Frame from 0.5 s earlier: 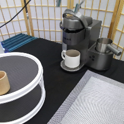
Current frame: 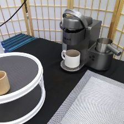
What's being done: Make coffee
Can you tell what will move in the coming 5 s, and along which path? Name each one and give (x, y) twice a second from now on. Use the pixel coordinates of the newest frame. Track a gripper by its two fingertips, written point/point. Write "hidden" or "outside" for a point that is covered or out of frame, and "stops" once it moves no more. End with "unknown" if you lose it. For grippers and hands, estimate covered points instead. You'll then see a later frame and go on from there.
silver coffee maker handle: (75, 18) (75, 19) (74, 19) (74, 21) (74, 24) (74, 29) stops
robot gripper: outside outside outside (67, 15)/(84, 18) (66, 22)/(82, 26) (65, 32)/(81, 36) (63, 27)/(81, 31) (64, 21)/(83, 23) (67, 22)/(86, 21) (71, 28)/(84, 24) (69, 25)/(79, 21)

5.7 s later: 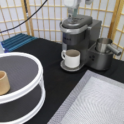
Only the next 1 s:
robot gripper: (70, 22)/(74, 16) (68, 26)/(73, 20) (68, 24)/(73, 18)

